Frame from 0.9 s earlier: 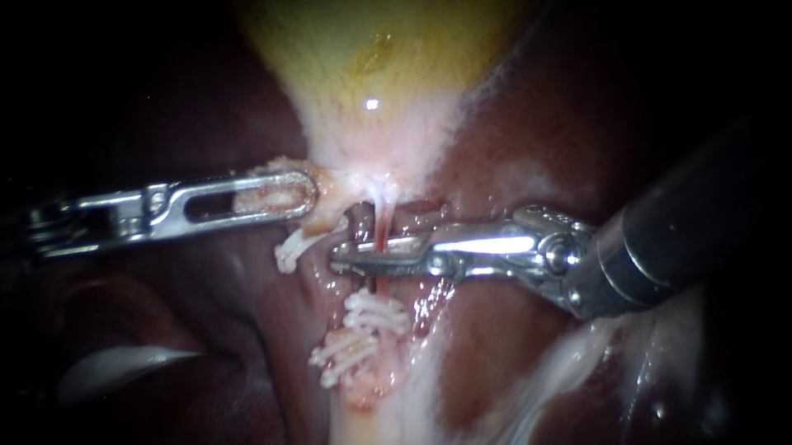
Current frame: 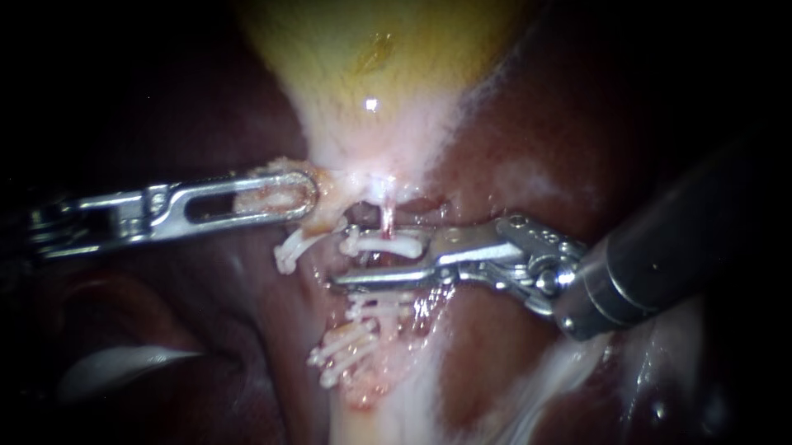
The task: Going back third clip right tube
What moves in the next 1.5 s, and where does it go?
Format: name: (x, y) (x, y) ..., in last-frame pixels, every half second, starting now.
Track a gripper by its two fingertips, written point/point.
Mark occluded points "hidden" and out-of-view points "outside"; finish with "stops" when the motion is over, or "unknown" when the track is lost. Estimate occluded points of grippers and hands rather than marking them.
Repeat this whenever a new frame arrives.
right gripper: (345, 235)/(330, 283) (402, 226)/(394, 287) (459, 216)/(460, 293) (473, 215)/(477, 295)

